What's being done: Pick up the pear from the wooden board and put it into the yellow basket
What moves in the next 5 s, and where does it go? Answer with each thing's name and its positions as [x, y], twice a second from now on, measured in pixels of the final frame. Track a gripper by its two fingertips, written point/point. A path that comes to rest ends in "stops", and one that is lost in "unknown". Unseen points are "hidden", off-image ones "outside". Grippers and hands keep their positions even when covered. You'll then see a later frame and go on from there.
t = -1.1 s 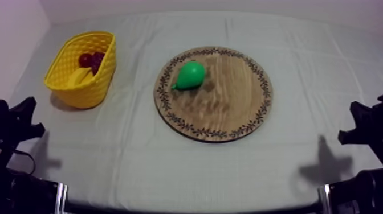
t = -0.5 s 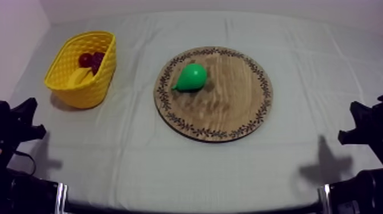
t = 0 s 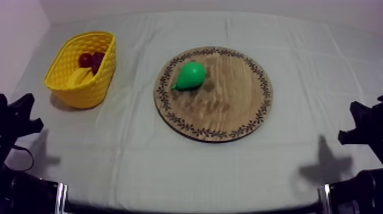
robot's left gripper: [34, 100]/[34, 100] [26, 67]/[26, 67] outside outside outside [168, 5]/[168, 5] [168, 16]/[175, 24] [149, 21]/[172, 51] [158, 34]/[179, 63] [172, 50]/[191, 78] [179, 63]/[196, 90]

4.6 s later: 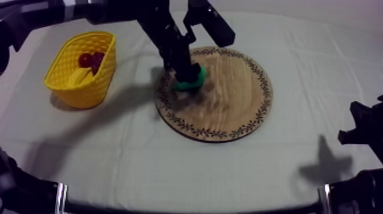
green pear: [191, 77] [191, 77] [191, 77] [190, 76] [169, 47] [118, 27] [81, 13] [80, 30] [80, 48] [85, 83] [88, 85]
robot's left gripper: [174, 54]/[192, 82] [179, 64]/[196, 90] [182, 67]/[197, 90] [181, 69]/[193, 87] [164, 41]/[179, 59] [110, 26]/[131, 39] [71, 10]/[93, 15] [71, 38]/[92, 42] [73, 50]/[93, 54] [60, 40]/[91, 42] [49, 13]/[63, 14]

